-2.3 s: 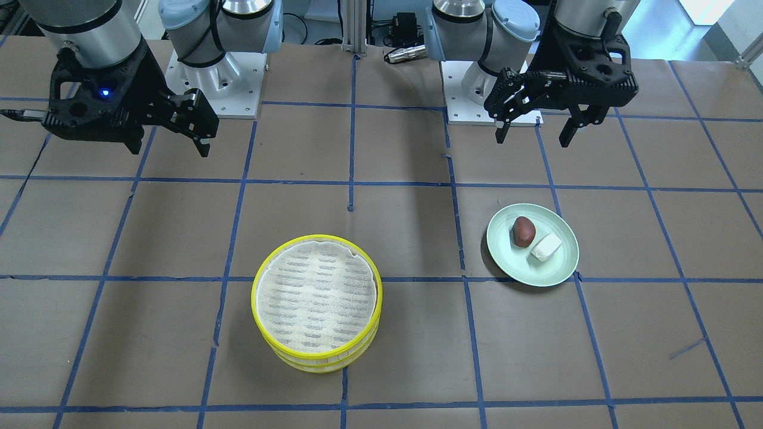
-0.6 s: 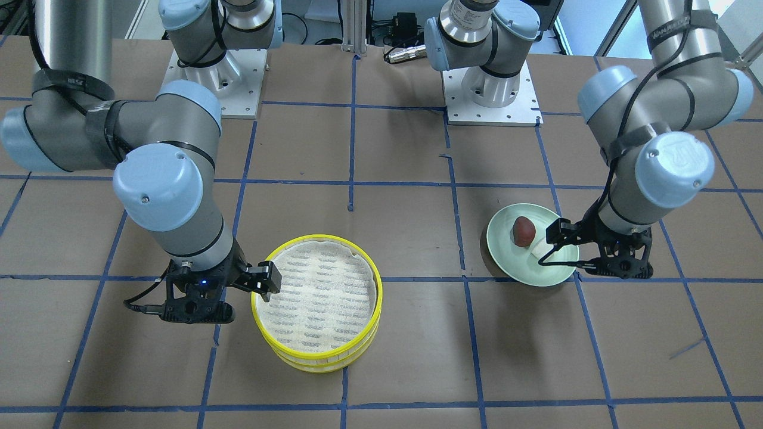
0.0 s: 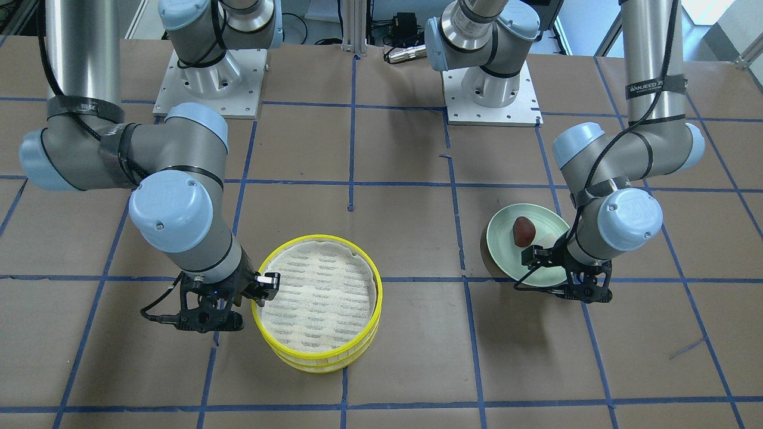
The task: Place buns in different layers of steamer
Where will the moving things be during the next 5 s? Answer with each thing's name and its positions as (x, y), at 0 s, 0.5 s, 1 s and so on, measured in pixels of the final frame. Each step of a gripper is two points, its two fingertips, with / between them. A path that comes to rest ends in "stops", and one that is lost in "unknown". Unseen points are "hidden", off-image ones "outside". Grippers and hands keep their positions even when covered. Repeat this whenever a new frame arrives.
yellow-rimmed steamer layer: (317, 299) (322, 298) (280, 297) (230, 296) (184, 295) (160, 294) (160, 293) (161, 292) (203, 294) (249, 296) (294, 299)
robot's left gripper: (574, 269)/(531, 265) (572, 260)/(530, 259) (574, 251)/(534, 252) (562, 252)/(543, 253) (565, 264)/(561, 264) (540, 287)/(535, 287) (418, 317)/(414, 317) (325, 305)/(320, 304) (337, 300)/(301, 297) (418, 294)/(368, 286) (487, 257)/(442, 254)
robot's right gripper: (264, 300)/(237, 300) (262, 295)/(258, 295) (234, 289)/(229, 289) (168, 299)/(163, 300) (112, 300)/(107, 301) (90, 301)/(85, 302) (94, 300)/(89, 300) (95, 298)/(90, 299) (96, 298)/(91, 298) (157, 292)/(152, 292) (234, 286)/(230, 286)

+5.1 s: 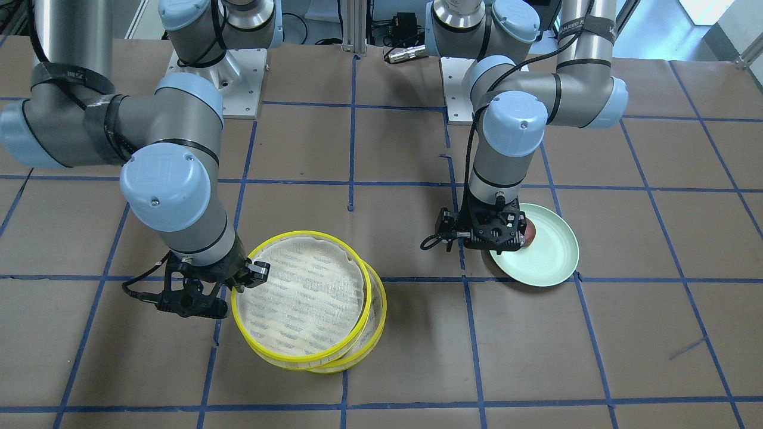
yellow-rimmed steamer layer: (302, 299) (313, 301) (321, 301) stops
reddish-brown bun: (523, 231) (523, 231) (523, 232) (523, 233) (528, 241) (535, 253) (494, 254) (438, 268) (372, 295) (351, 314) (345, 324)
robot's left gripper: (495, 251)/(450, 249) (531, 231)/(489, 229) (545, 229)/(505, 226) (538, 231)/(510, 229) (533, 239)/(530, 239) (539, 250)/(535, 250) (497, 247)/(494, 247) (452, 250)/(448, 250) (378, 288)/(375, 287) (355, 308)/(333, 306) (377, 287)/(326, 282)
robot's right gripper: (240, 286)/(236, 286) (259, 289)/(254, 289) (261, 290)/(257, 290) (262, 288)/(258, 287) (264, 286)/(260, 286) (266, 285)/(261, 284) (268, 284)/(230, 280) (192, 216)/(134, 213) (191, 152)/(130, 151) (204, 156)/(141, 158) (204, 157)/(140, 160)

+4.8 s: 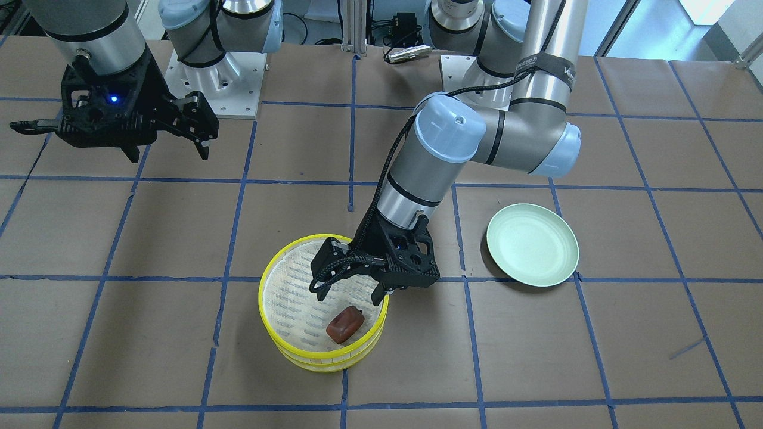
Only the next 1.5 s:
robot's left gripper: (369, 301)/(323, 297) (416, 254)/(362, 246) (514, 160)/(458, 154) (540, 124)/(482, 120)

